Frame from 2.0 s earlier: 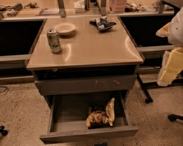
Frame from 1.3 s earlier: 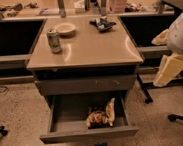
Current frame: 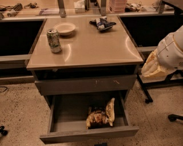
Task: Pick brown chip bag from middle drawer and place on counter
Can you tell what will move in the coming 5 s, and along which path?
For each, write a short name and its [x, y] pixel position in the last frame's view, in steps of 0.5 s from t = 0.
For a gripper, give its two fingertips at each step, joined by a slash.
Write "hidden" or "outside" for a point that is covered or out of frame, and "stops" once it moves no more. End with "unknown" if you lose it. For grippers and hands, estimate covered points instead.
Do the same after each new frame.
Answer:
robot gripper with yellow fingers: [142, 72]/[144, 76] [141, 75]/[143, 79] [140, 79]/[142, 83] [139, 83]/[141, 86] [137, 86]/[140, 90] [137, 88]/[140, 92] [134, 96]/[136, 99] [134, 97]/[136, 100] [133, 98]/[136, 100] [126, 100]/[130, 102] [123, 102]/[127, 104]

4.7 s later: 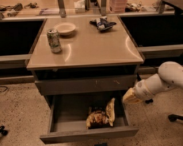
robot gripper with yellow fingers: [124, 101]/[128, 103] [122, 103]/[127, 105] [120, 106]/[124, 108] [116, 107]/[122, 110] [112, 106]/[120, 112] [107, 107]/[120, 113] [103, 110]/[118, 117] [102, 113]/[115, 119] [107, 115]/[110, 117] [106, 114]/[110, 117] [106, 112]/[109, 114]

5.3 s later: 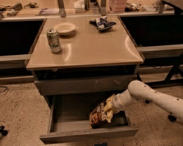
brown chip bag: [102, 112] [103, 107] [102, 100] [101, 94] [101, 90] [101, 79] [102, 63] [98, 59] [88, 47] [81, 39] [79, 37]
robot gripper with yellow fingers: [105, 110]/[108, 113] [104, 105]/[108, 108] [104, 98]/[107, 101] [103, 92]/[106, 95] [102, 86]/[106, 89] [103, 68]/[107, 71] [105, 46]/[108, 49] [101, 42]/[105, 45] [91, 28]/[94, 31] [83, 18]/[87, 21] [81, 16]/[85, 19]

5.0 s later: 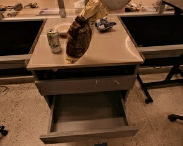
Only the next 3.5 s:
brown chip bag: [79, 37] [81, 37] [86, 33] [91, 33] [94, 38] [94, 39] [95, 40] [96, 41]
robot gripper with yellow fingers: [81, 16]/[85, 19] [83, 18]/[87, 21] [89, 18]/[93, 21] [96, 19]/[99, 22] [100, 22]/[103, 25] [102, 25]/[105, 28] [105, 27]/[107, 30] [108, 28]/[110, 31]

